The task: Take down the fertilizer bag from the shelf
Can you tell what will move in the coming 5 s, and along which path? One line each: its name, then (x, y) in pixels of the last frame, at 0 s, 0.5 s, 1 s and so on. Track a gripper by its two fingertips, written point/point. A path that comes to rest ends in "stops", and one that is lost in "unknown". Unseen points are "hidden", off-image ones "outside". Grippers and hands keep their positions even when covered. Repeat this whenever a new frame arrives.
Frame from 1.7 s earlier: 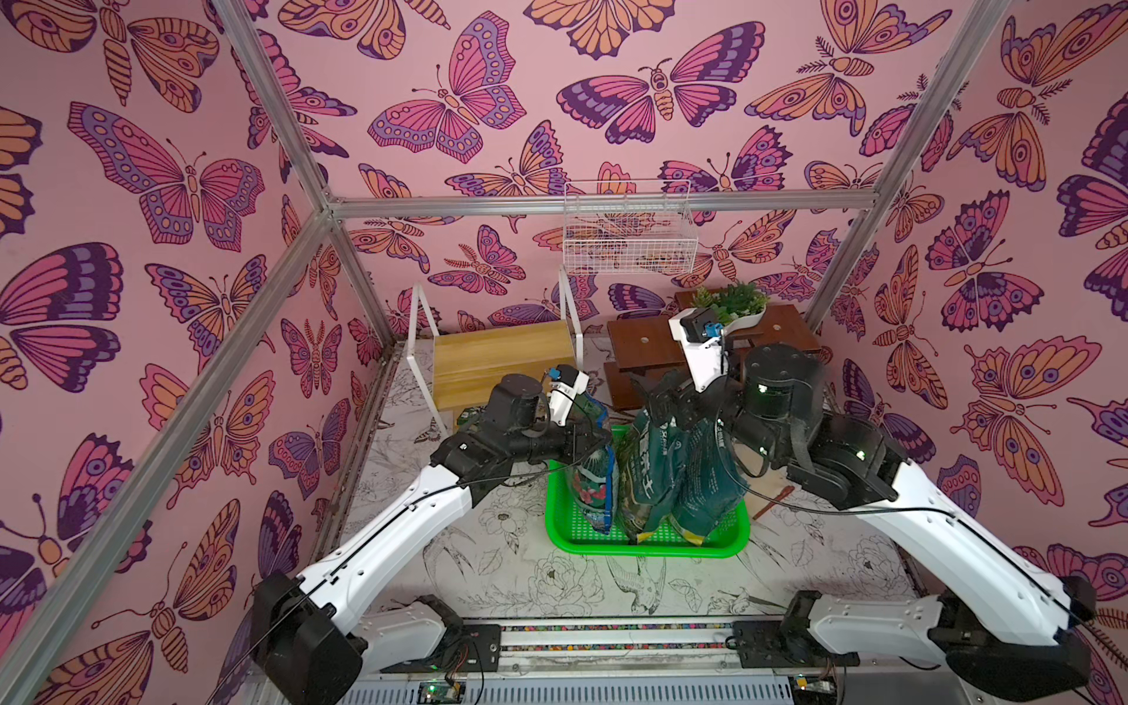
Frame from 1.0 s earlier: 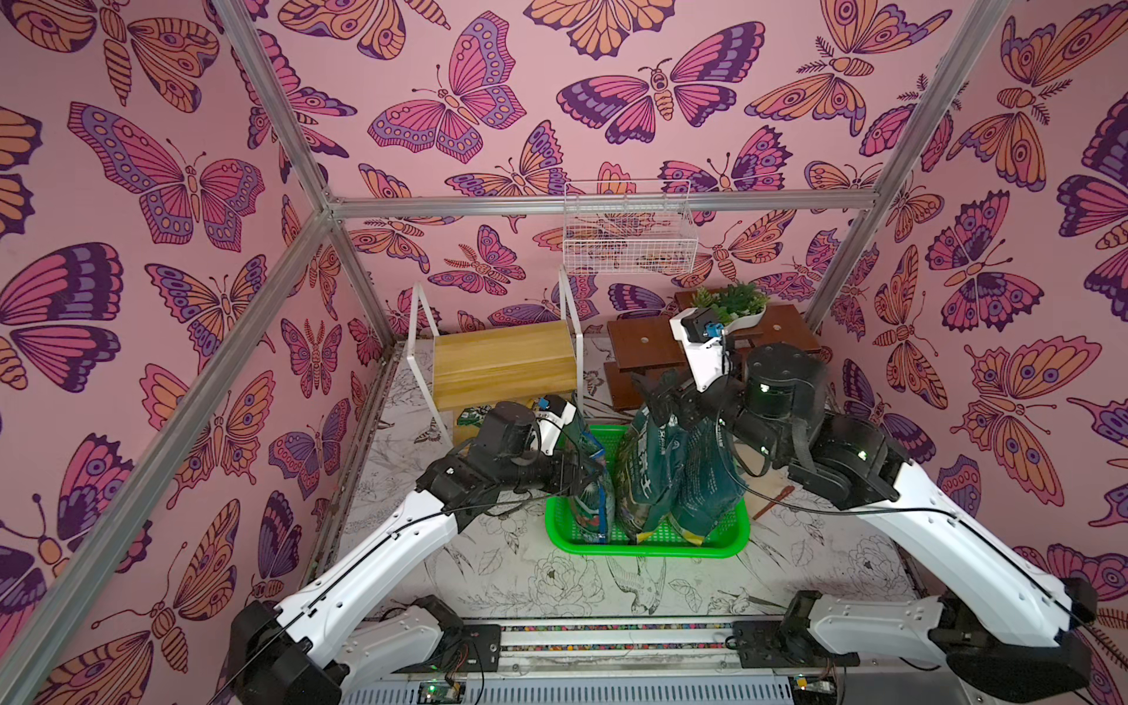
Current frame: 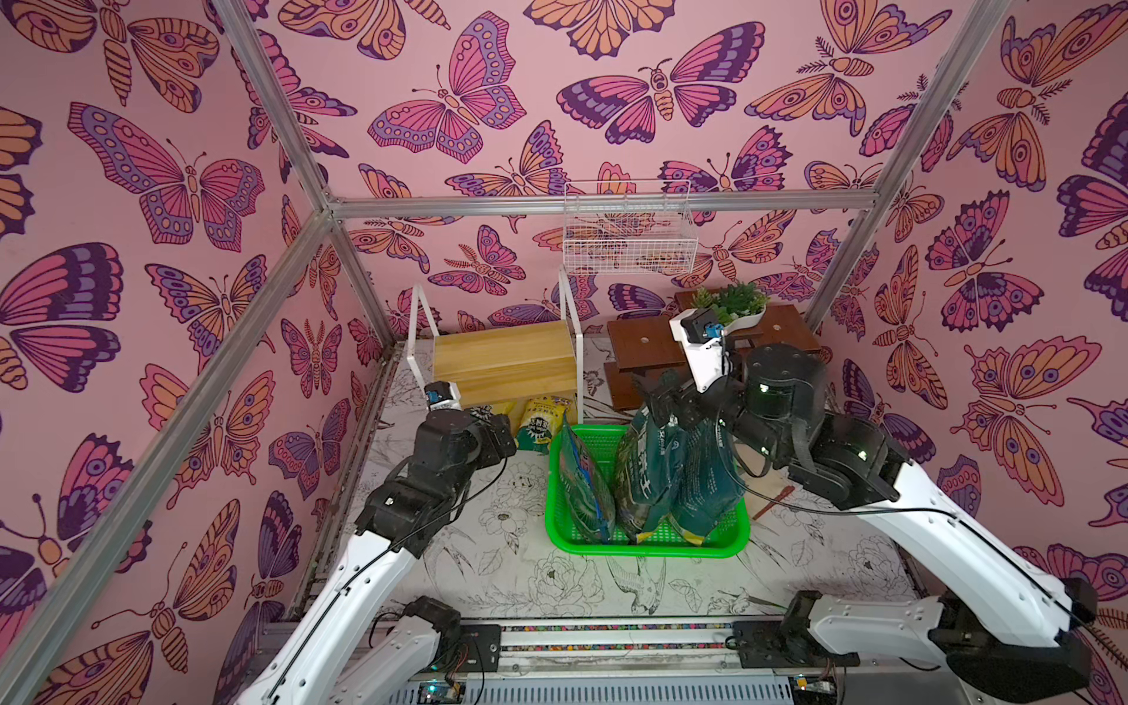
yellow and green fertilizer bag: (541, 421) (541, 421) (542, 421) (543, 421) (543, 421) (540, 422) (518, 433) (522, 420) (539, 411) (589, 412) (611, 425)
robot's left gripper: (458, 433)/(506, 418) (481, 458)/(510, 440) (503, 445)/(525, 427) (515, 438)/(530, 425) (525, 433)/(526, 432) (523, 430)/(523, 430) (508, 429)/(509, 429) (500, 418)/(501, 417) (515, 389)/(516, 389) (587, 388)/(588, 388) (606, 404)/(607, 404)
robot's right gripper: (633, 377)/(683, 343) (634, 378)/(684, 345) (638, 383)/(687, 349) (640, 382)/(689, 349) (641, 382)/(690, 350) (644, 383)/(694, 350) (644, 383)/(693, 351) (643, 383)/(693, 352) (643, 383)/(693, 352) (643, 386)/(693, 355) (655, 389)/(706, 358)

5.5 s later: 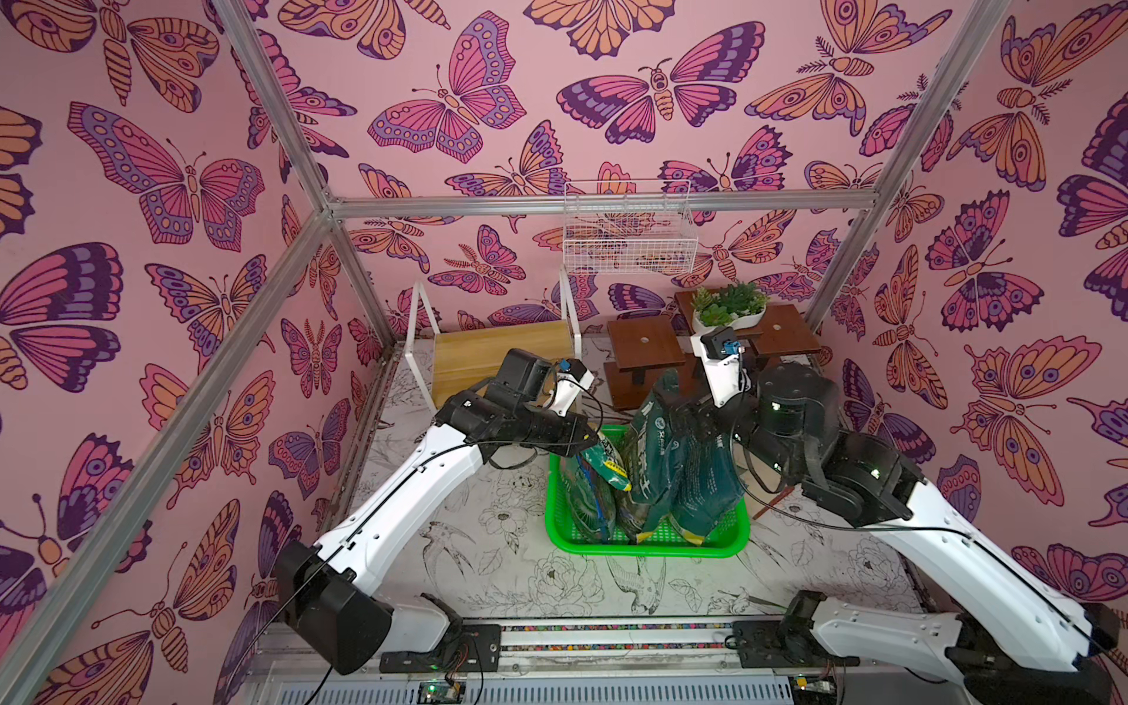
yellow and green fertilizer bag: (603, 460) (603, 480) (606, 485) (604, 477) stops
robot's left gripper: (596, 440)/(597, 441) (601, 462)/(603, 462) (597, 462)/(612, 470) (581, 408)/(614, 424) (461, 402)/(504, 396) (407, 445)/(429, 416) (411, 434)/(418, 412) (428, 410)/(431, 396) (439, 414)/(442, 401) (453, 416)/(458, 407) (453, 412)/(454, 411)

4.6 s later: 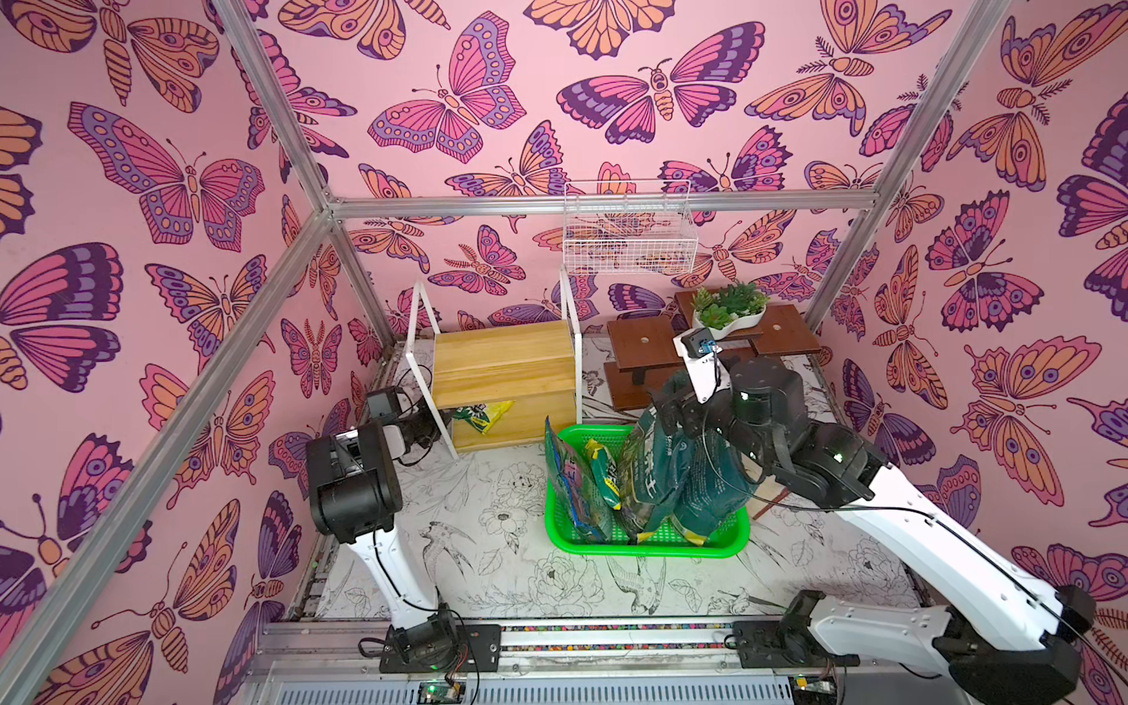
yellow and green patterned fertilizer bag: (481, 416) (481, 416) (471, 418) (469, 418) (469, 418) (453, 416) (418, 402) (406, 376) (397, 333) (415, 330) (488, 365)
robot's left gripper: (454, 415)/(457, 409) (453, 412)/(453, 411) (441, 414)/(442, 413) (437, 423)/(443, 410) (453, 415)/(454, 413) (431, 411)/(431, 410) (406, 380)/(406, 380) (381, 359)/(381, 358) (391, 307)/(391, 306) (412, 290)/(412, 290) (490, 333)/(491, 332)

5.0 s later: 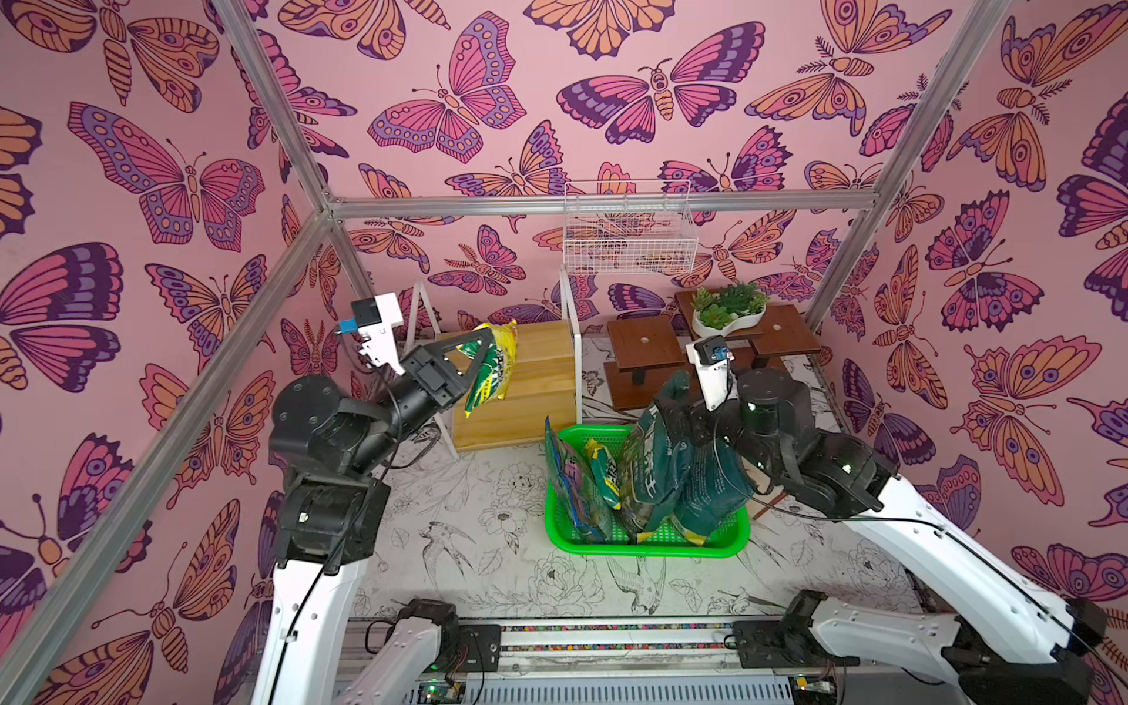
yellow and green patterned fertilizer bag: (488, 365) (573, 407) (598, 453) (601, 476) (606, 479) (608, 467) (609, 461) (618, 468) (615, 474) (615, 476) (617, 466)
robot's left gripper: (490, 333)/(491, 332) (580, 379)/(581, 379) (600, 428)/(601, 428) (607, 455)/(607, 454) (605, 447)/(606, 446) (609, 431)/(610, 430) (605, 419)/(606, 419) (626, 434)/(627, 433) (618, 441)/(619, 442) (600, 440)/(628, 445) (590, 432)/(614, 437)

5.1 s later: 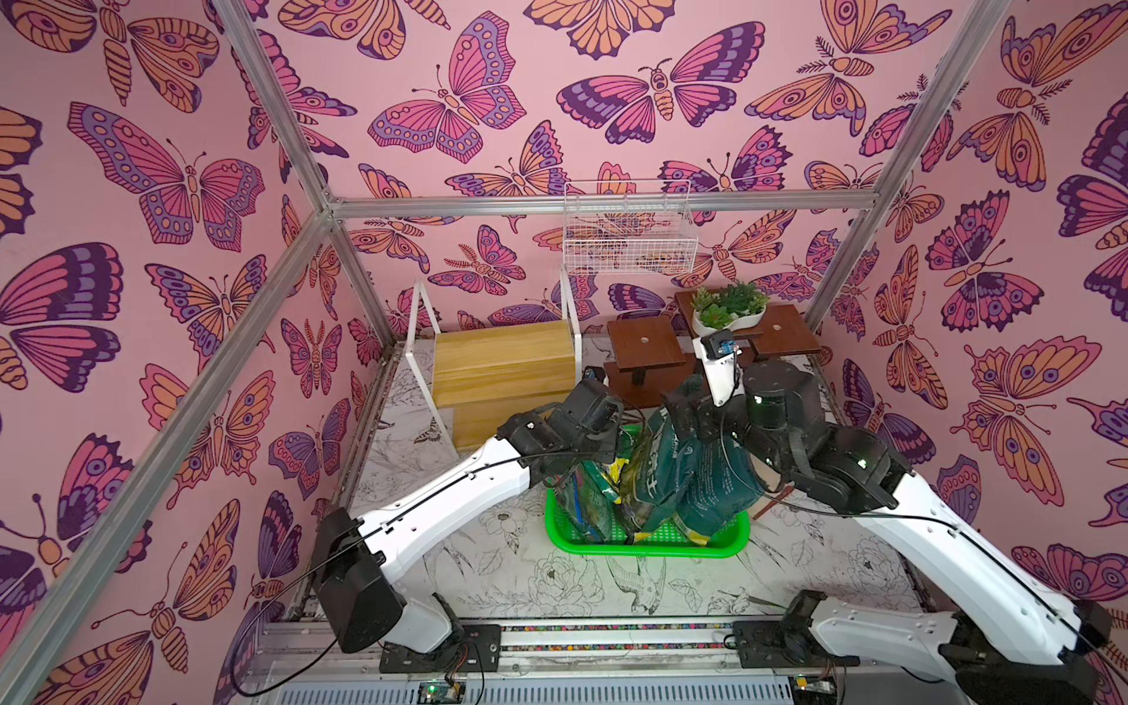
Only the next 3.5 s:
wooden shelf with white frame: (502, 374) (502, 374) (502, 374) (502, 374) (502, 374) (502, 374) (512, 371) (525, 368)
robot's left gripper: (598, 433)/(608, 434) (611, 453)/(612, 453) (612, 461)/(613, 461) (561, 372)/(582, 373) (407, 445)/(424, 435) (407, 475)/(440, 460) (423, 451)/(456, 442) (422, 446)/(466, 436)
robot's right gripper: (663, 395)/(714, 371) (665, 394)/(717, 370) (685, 388)/(740, 370) (787, 351)/(846, 361) (787, 435)/(834, 456) (771, 440)/(816, 456) (750, 433)/(796, 440) (753, 427)/(798, 434)

